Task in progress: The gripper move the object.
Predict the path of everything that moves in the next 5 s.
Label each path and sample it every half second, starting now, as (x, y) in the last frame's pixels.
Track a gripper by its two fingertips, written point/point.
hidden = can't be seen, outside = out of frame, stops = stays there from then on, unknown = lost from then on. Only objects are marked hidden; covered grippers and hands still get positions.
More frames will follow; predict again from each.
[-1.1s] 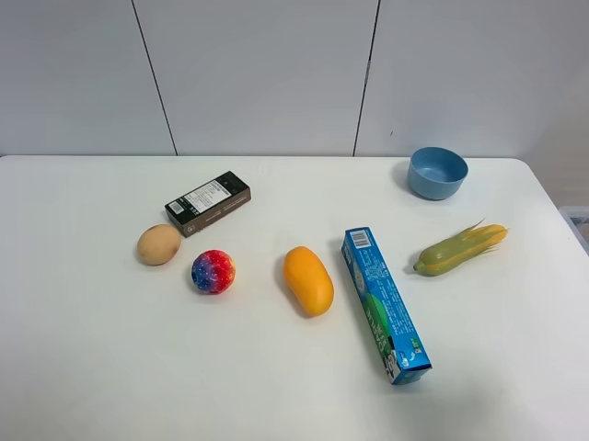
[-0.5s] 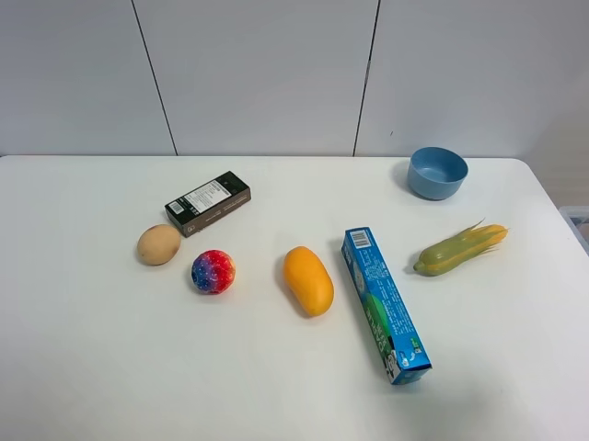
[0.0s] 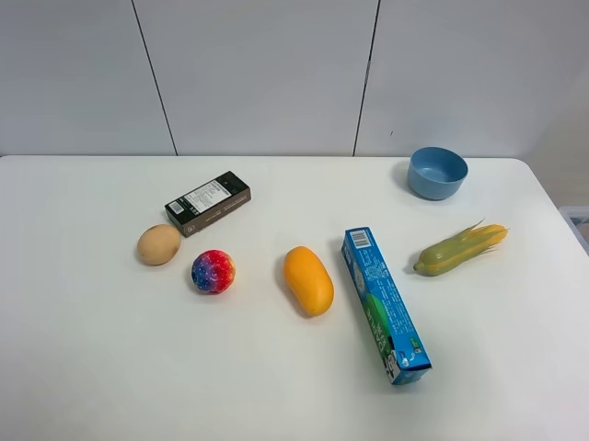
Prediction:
multicolored speckled ball: (214, 272) (214, 272) (214, 272) (214, 272) (214, 272) (214, 272) (214, 272) (214, 265) (214, 250) (278, 188) (360, 161)
black robot gripper: outside outside (437, 5)/(506, 2) (246, 131)/(312, 95) (173, 257)/(241, 204) (180, 283)/(239, 229) (185, 292)/(238, 245) (186, 293)/(236, 252) (185, 277)/(232, 241) (255, 208)/(296, 181) (339, 177)/(381, 154)

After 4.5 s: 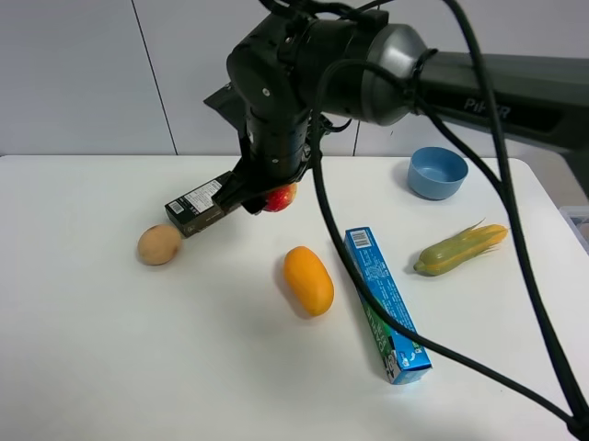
multicolored speckled ball: (274, 189) (357, 162) (393, 165) (371, 196) stops
black robot gripper: (251, 209)/(293, 182) (336, 178)/(378, 156) (375, 177)/(414, 160) (356, 206)/(391, 192) (355, 205)/(394, 190) (366, 181)/(426, 162) (415, 101)/(494, 74) outside outside outside outside

